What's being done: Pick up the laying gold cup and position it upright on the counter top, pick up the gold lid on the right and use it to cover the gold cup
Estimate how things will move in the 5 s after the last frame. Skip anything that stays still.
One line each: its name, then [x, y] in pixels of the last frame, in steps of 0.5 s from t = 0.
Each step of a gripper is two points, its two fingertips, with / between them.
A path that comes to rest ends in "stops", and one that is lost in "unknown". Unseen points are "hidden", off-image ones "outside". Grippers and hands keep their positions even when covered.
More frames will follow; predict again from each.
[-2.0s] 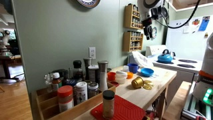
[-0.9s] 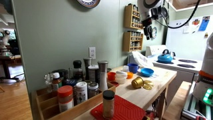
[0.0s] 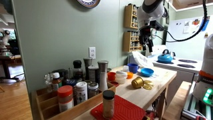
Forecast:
gold cup: [137, 83] [137, 83] [137, 83] [137, 83] [137, 83] [137, 83] [138, 83] [137, 81] [134, 78] stops
gripper: [151, 52]/[145, 51] [149, 54]/[144, 51] [142, 66]/[137, 64] [141, 73]/[137, 72] [142, 78]/[138, 76] [141, 79]/[137, 77] [139, 81]/[137, 80] [137, 80]/[137, 80] [134, 77]/[134, 77] [135, 76]/[134, 76] [137, 76]/[136, 77]

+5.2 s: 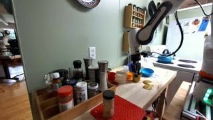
gripper: [138, 76]/[136, 77] [141, 72]/[136, 74] [148, 69]/[142, 70] [152, 74]/[145, 74] [149, 76]/[142, 76] [147, 75]/[141, 74] [149, 74]/[143, 74] [151, 76]/[145, 76] [152, 79]/[146, 80] [151, 79]/[144, 81] [151, 80]/[145, 82]

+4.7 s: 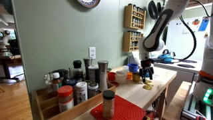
gold lid: [148, 83] [148, 82] [148, 82] [148, 81] [149, 81] [149, 81] [149, 82] [149, 80] [149, 78] [149, 74] [148, 72]
gripper: [151, 80]/[144, 82] [151, 80]/[145, 82] [151, 81]/[146, 83] [151, 80]/[145, 82] [152, 81]/[146, 83] [152, 81]/[146, 83] [152, 81]/[146, 83] [151, 80]/[146, 81] [151, 77]/[145, 78] [151, 74]/[146, 76] [151, 71]/[146, 73]

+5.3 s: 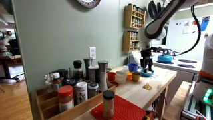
gold lid: [148, 72] [144, 70] [140, 70] [138, 72] [138, 72] [137, 73] stops
gripper: [150, 71]/[146, 73] [145, 70]/[141, 71] [142, 70]/[138, 71] [141, 71]/[137, 73] [140, 71]/[136, 73] stops

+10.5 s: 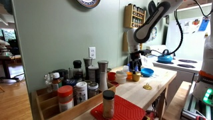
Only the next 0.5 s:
gripper: [139, 71]/[135, 74] [139, 64]/[134, 66]

